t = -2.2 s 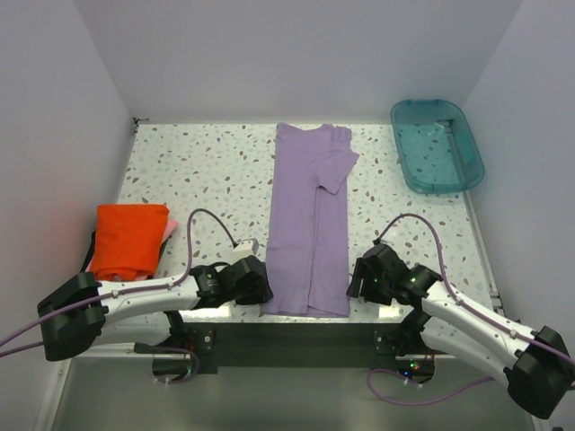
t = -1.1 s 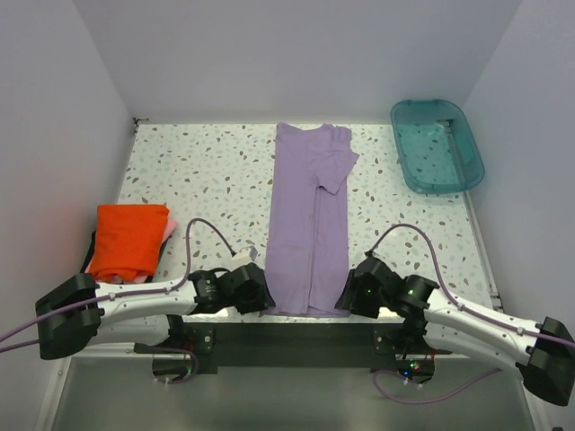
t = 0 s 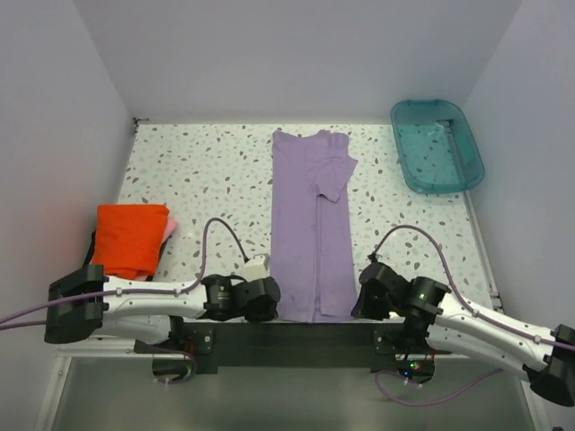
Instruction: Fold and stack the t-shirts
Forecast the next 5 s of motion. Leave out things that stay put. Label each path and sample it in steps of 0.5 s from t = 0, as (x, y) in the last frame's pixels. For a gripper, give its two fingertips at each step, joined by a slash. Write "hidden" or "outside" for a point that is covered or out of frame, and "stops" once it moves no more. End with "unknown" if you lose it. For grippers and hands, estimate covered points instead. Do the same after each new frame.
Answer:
purple t-shirt: (313, 228) (312, 208) (312, 198) (312, 194) (311, 191) (311, 191) (311, 191) (311, 196) (303, 216) (298, 228) (298, 228)
robot's left gripper: (275, 313)/(275, 313) (278, 259)/(278, 259) (283, 217)/(283, 217) (282, 204)/(282, 204) (278, 192)/(286, 189) (275, 188)/(278, 187) (289, 190)/(289, 190) (284, 185)/(284, 184) (272, 208)/(272, 208) (263, 218)/(264, 217) (261, 201)/(264, 200)
robot's right gripper: (354, 314)/(354, 315) (339, 256)/(339, 256) (340, 218)/(340, 218) (339, 204)/(339, 204) (331, 183)/(347, 189) (324, 197)/(337, 201) (318, 187)/(329, 189) (322, 186)/(333, 189) (314, 216)/(325, 218) (312, 222)/(325, 224) (324, 219)/(336, 222)

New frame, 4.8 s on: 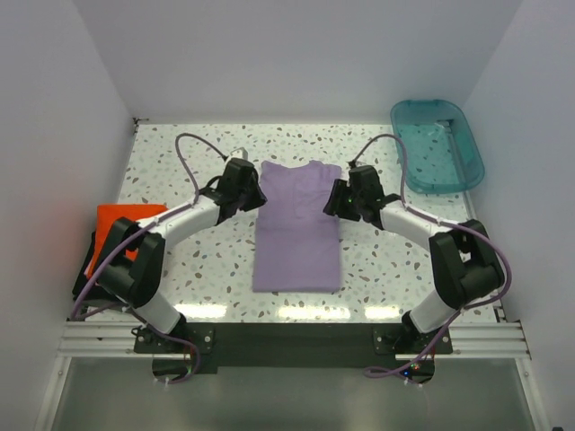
purple t-shirt: (298, 228) (298, 228) (299, 225) (299, 225) (299, 225) (299, 225) (299, 226) (300, 229) (302, 250) (305, 237) (304, 223)
robot's left gripper: (262, 200)/(265, 199) (258, 218)/(261, 217) (257, 218)/(261, 217) (239, 229)/(251, 225) (243, 275)/(254, 271) (248, 281)/(259, 277) (255, 285)/(264, 280) (261, 285)/(261, 285) (258, 310)/(258, 310) (261, 268)/(261, 268) (270, 217)/(270, 217)
robot's right gripper: (324, 211)/(337, 213) (335, 228)/(339, 229) (332, 223)/(344, 226) (334, 234)/(353, 237) (336, 284)/(350, 286) (336, 283)/(349, 287) (330, 284)/(342, 289) (335, 288)/(335, 288) (338, 315)/(338, 315) (338, 273)/(338, 273) (334, 221)/(334, 221)

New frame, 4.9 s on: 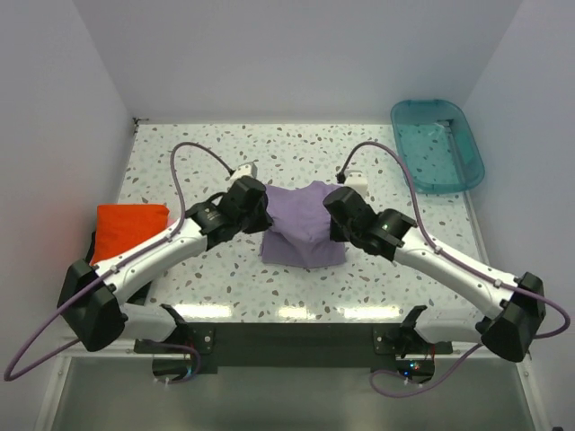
purple t-shirt: (305, 225) (302, 208) (301, 200) (301, 197) (302, 195) (303, 193) (301, 193) (296, 199) (291, 205) stops
robot's left gripper: (270, 221)/(270, 221) (272, 178)/(272, 178) (256, 163)/(270, 156) (272, 164)/(273, 164) (273, 172)/(279, 168) (262, 174)/(272, 167) (247, 174)/(257, 168) (237, 200)/(258, 191) (239, 209)/(258, 201) (252, 204)/(265, 200) (264, 202)/(264, 202)
robot's right gripper: (334, 226)/(335, 226) (334, 181)/(335, 181) (328, 168)/(348, 172) (313, 182)/(322, 182) (325, 175)/(331, 177) (325, 172)/(330, 175) (318, 172)/(325, 173) (308, 177)/(316, 177) (299, 183)/(310, 182) (301, 176)/(313, 176) (301, 171)/(312, 172)

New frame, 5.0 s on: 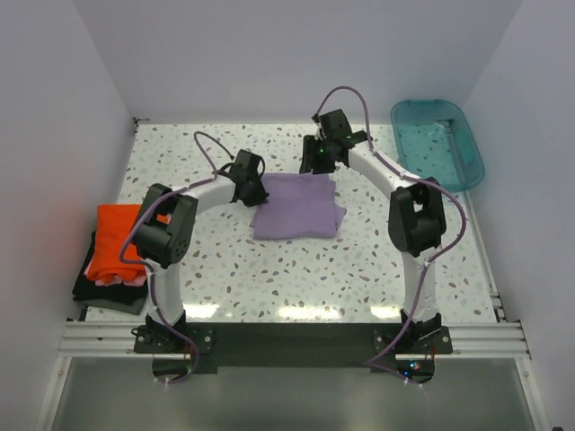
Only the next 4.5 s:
purple t-shirt: (296, 207) (246, 194) (189, 195) (155, 186) (141, 188) (126, 184) (133, 214) (127, 228) (124, 231) (121, 233)
robot's left gripper: (265, 201)/(265, 201) (220, 180)/(220, 180) (161, 178)/(161, 178) (135, 158)/(135, 158) (120, 158)/(120, 158) (103, 154)/(103, 154) (109, 201)/(109, 200) (90, 275)/(95, 237) (124, 208)/(143, 179) (248, 203)/(280, 199)
robot's right gripper: (301, 172)/(312, 172) (301, 165)/(313, 165) (296, 167)/(307, 168) (286, 168)/(296, 168) (282, 167)/(293, 168) (280, 169)/(291, 169) (274, 184)/(285, 184) (270, 208)/(281, 205) (281, 203)/(294, 200) (314, 199)/(330, 196)

